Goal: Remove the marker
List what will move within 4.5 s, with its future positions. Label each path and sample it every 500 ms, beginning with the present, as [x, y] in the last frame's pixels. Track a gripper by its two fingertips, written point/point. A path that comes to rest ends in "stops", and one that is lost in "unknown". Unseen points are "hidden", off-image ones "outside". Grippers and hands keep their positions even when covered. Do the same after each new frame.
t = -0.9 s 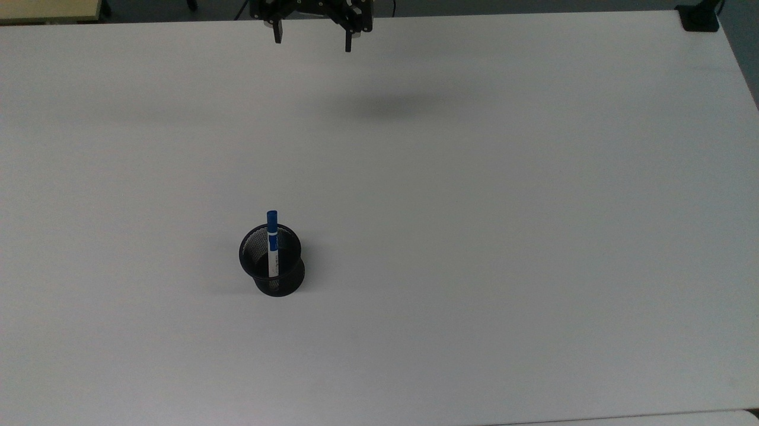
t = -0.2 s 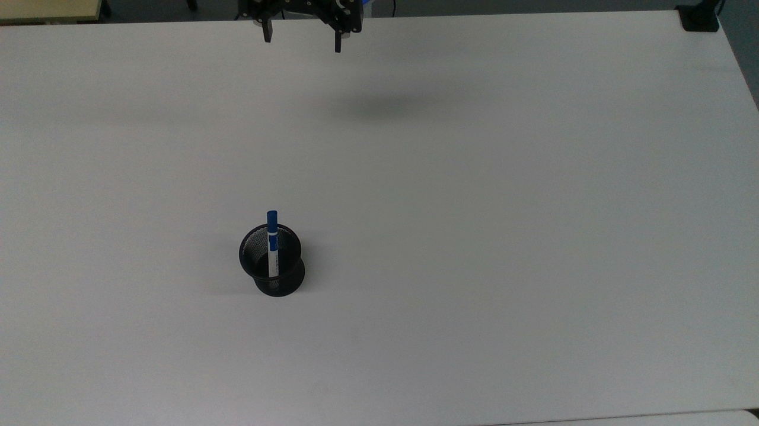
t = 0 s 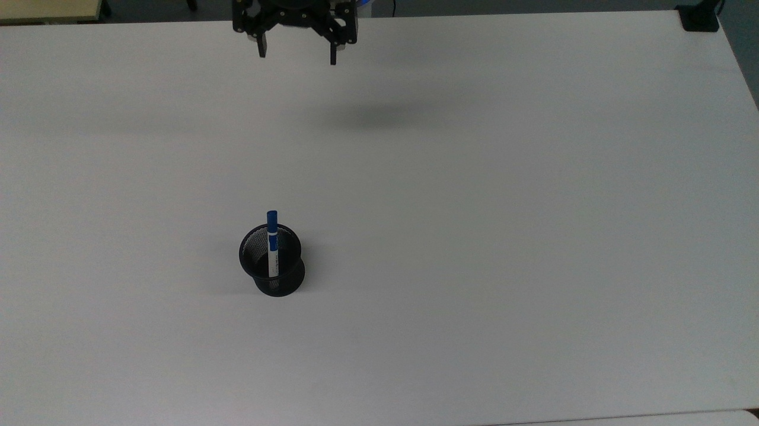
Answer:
blue and white marker: [273, 250] [273, 250] [273, 250] [273, 250] [273, 250] [274, 250] [258, 230] [294, 165] [336, 143] [356, 157]
gripper: [266, 56]/[330, 62] [243, 150]/[305, 155] [240, 208]/[281, 213] [251, 224]/[279, 229] [265, 227]/[287, 231] [271, 228]/[282, 230] [252, 198]/[263, 201] [288, 139]/[299, 140] [342, 127]/[352, 126] [351, 138]/[362, 137]

